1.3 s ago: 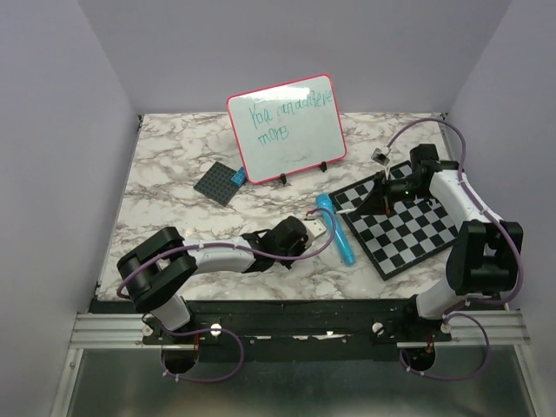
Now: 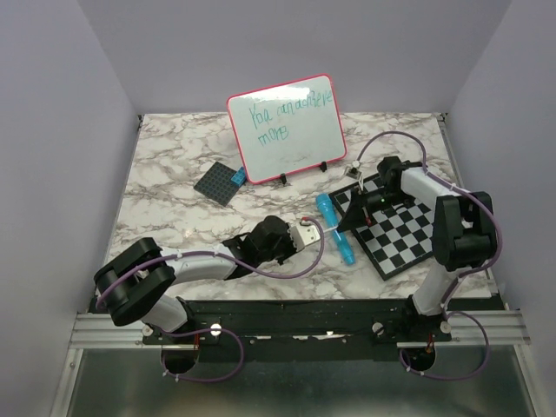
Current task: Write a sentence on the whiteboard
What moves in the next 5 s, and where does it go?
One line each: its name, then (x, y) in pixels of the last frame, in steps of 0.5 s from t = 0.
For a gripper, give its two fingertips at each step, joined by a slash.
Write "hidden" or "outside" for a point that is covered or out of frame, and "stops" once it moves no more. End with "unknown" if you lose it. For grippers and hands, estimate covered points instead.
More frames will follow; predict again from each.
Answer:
white marker pen: (340, 227) (334, 230) (334, 230) (333, 230) (331, 230) (330, 231) (328, 233) (326, 235) stops
robot's left gripper: (299, 245)/(299, 245) (302, 244)/(302, 244) (304, 245)/(304, 245) (304, 245)/(304, 245) (304, 244)/(304, 244) (304, 244)/(304, 244) (305, 246)/(305, 246) (309, 244)/(309, 244) (312, 241)/(313, 244) (303, 227)/(314, 249) (295, 228)/(308, 249)
robot's right gripper: (337, 229)/(337, 229) (331, 234)/(332, 234) (331, 233)/(331, 233) (330, 232)/(330, 232) (330, 232)/(330, 232) (328, 234)/(328, 234) (326, 237)/(326, 236) stops

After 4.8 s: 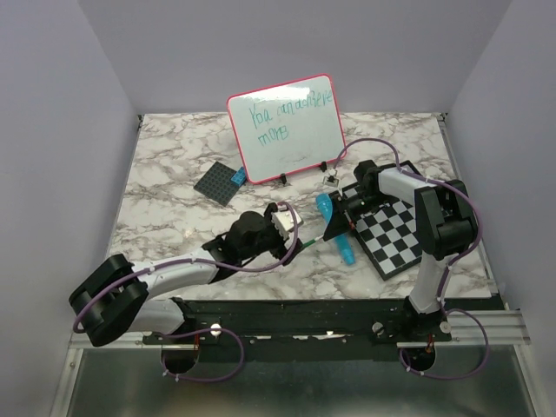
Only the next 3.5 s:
white marker pen: (322, 237) (323, 237) (323, 236) (322, 237) (318, 238) (310, 235) (301, 245) (301, 245)
green marker cap: (308, 243) (308, 243) hidden hidden hidden (295, 241) (285, 250) (285, 250)
robot's left gripper: (290, 224)/(305, 247) (305, 232)/(314, 249) (314, 244)/(314, 244) (315, 244)/(315, 244) (311, 227)/(317, 241) (248, 194)/(272, 209) (230, 200)/(256, 211) (207, 188)/(233, 191)
robot's right gripper: (324, 239)/(324, 238) (323, 239)/(324, 238) (323, 238)/(323, 237) (323, 238)/(323, 237) (319, 240)/(319, 239) (308, 232)/(310, 231) (318, 210)/(326, 199) (388, 158)/(421, 148)

